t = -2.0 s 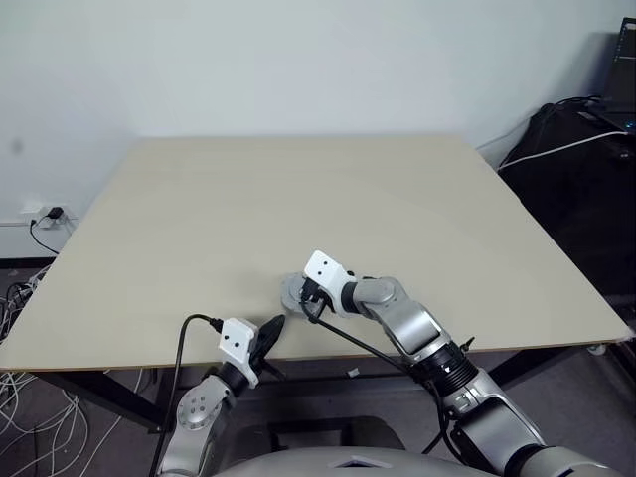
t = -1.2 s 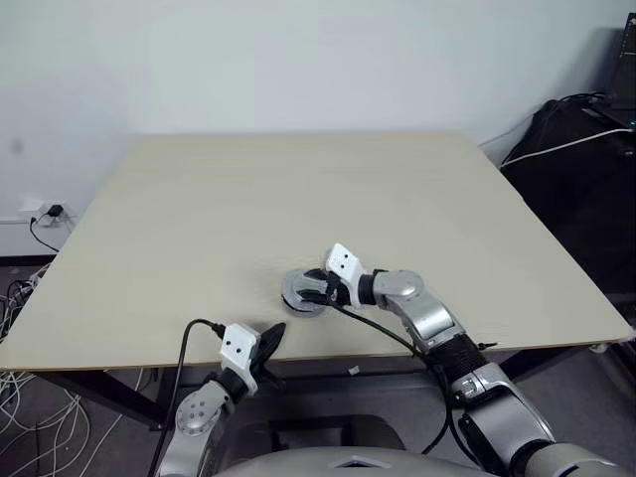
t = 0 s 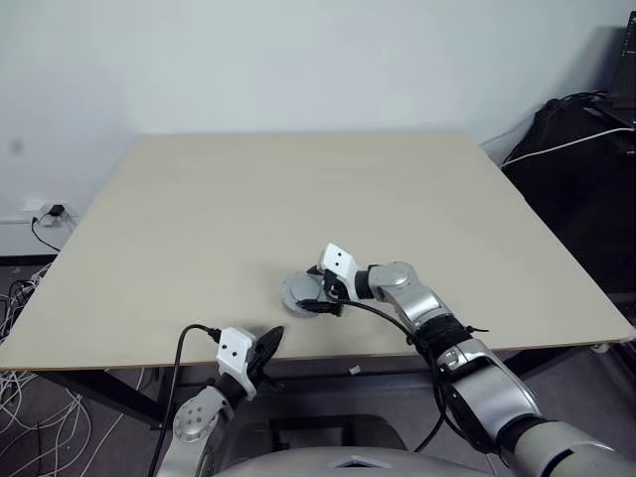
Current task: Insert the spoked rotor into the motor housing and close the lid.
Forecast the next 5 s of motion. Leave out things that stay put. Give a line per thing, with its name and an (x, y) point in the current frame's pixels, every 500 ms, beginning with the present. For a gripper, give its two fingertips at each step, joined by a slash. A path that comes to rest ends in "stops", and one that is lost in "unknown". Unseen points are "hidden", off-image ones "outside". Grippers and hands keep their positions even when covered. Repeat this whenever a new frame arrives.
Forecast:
left gripper: (281, 326)/(284, 327) (284, 328)/(287, 329) (284, 326)/(287, 327) (283, 327)/(286, 329) (282, 331)/(285, 332) (281, 330)/(284, 331) (281, 332)/(284, 334) (281, 332)/(284, 334) (282, 295)/(285, 297) (291, 287)/(292, 290) (296, 284)/(297, 287)

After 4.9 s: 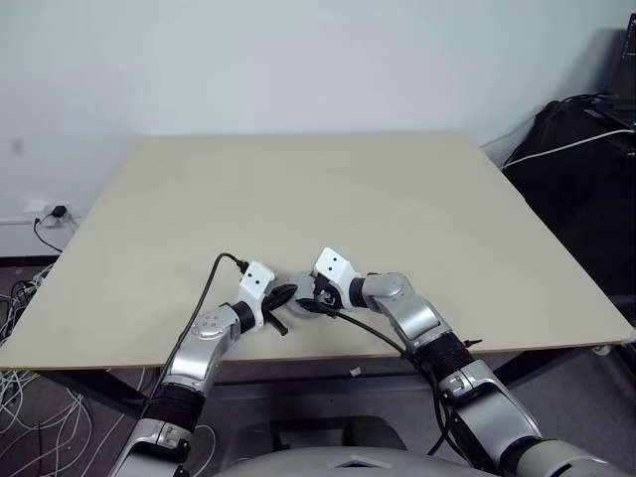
right gripper: (296, 301)/(310, 274) (296, 301)/(310, 274) (294, 304)/(311, 274) (294, 302)/(312, 272) (300, 304)/(317, 273) (324, 288)/(347, 265) (320, 280)/(330, 279) (318, 280)/(327, 286) (314, 287)/(323, 293) (309, 290)/(319, 297) (307, 290)/(325, 304)

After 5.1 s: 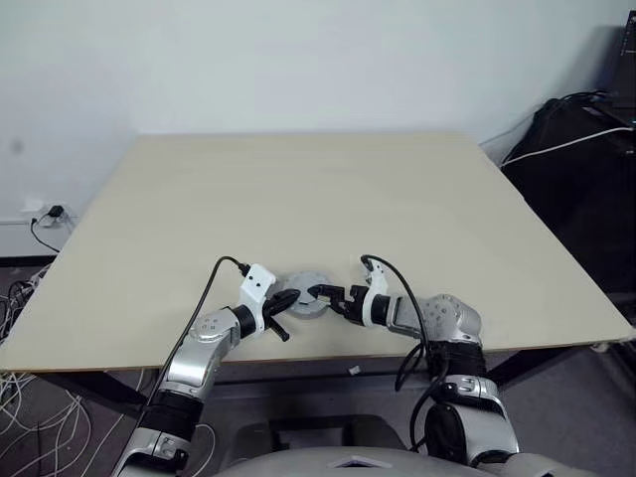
round gray motor lid: (306, 292) (303, 292) (300, 290) (295, 290) (294, 290) (293, 288) (284, 279) (280, 269) (273, 265) (264, 269) (255, 272)
round gray motor housing: (306, 297) (303, 297) (300, 296) (295, 296) (294, 296) (293, 294) (285, 286) (281, 276) (274, 273) (266, 276) (257, 279)
left gripper: (299, 290)/(301, 292) (300, 290)/(301, 293) (299, 286)/(300, 289) (297, 284)/(299, 287) (298, 285)/(299, 288) (288, 278)/(290, 280) (258, 307)/(260, 309) (243, 307)/(245, 312) (242, 301)/(246, 313) (245, 295)/(250, 309) (247, 288)/(254, 305)
right gripper: (307, 290)/(327, 305) (308, 287)/(324, 304) (307, 296)/(317, 307) (306, 298)/(316, 309) (306, 298)/(316, 309) (304, 295)/(314, 307) (298, 279)/(309, 294) (297, 268)/(307, 283) (292, 265)/(303, 281) (284, 268)/(295, 283) (276, 270)/(288, 285)

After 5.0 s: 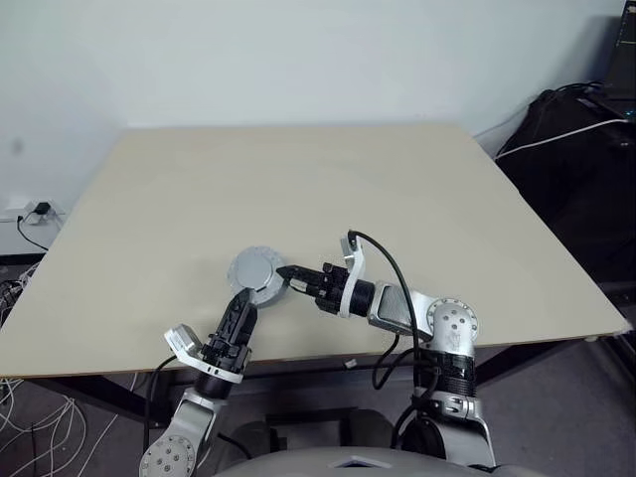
round gray motor lid: (255, 272) (258, 287) (259, 292) (259, 295) (252, 294) (230, 294) (177, 287) (159, 278) (152, 291) (158, 297) (165, 302)
round gray motor housing: (257, 279) (259, 291) (260, 295) (260, 297) (253, 296) (231, 296) (178, 290) (161, 283) (153, 296) (160, 302) (167, 307)
left gripper: (247, 288)/(254, 305) (247, 289)/(253, 311) (247, 291)/(251, 310) (247, 292)/(249, 310) (240, 291)/(242, 309) (219, 292)/(223, 309) (167, 287)/(172, 303) (150, 278)/(156, 295) (142, 288)/(150, 303) (160, 298)/(166, 314) (182, 313)/(185, 324)
right gripper: (276, 270)/(288, 285) (277, 277)/(290, 292) (277, 278)/(290, 293) (277, 271)/(290, 288) (315, 250)/(320, 261) (315, 278)/(347, 267) (312, 285)/(344, 273) (310, 286)/(342, 273) stops

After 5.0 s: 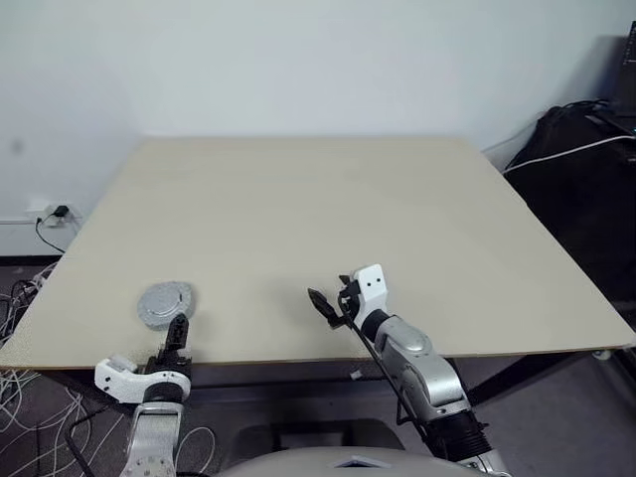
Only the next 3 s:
left gripper: (182, 313)/(185, 324) (208, 329)/(238, 317) (214, 295)/(258, 302) (220, 279)/(269, 291) (232, 274)/(284, 287) (242, 272)/(295, 285) (242, 272)/(295, 284)
right gripper: (308, 288)/(339, 276) (306, 301)/(335, 282) (307, 309)/(335, 284) stops

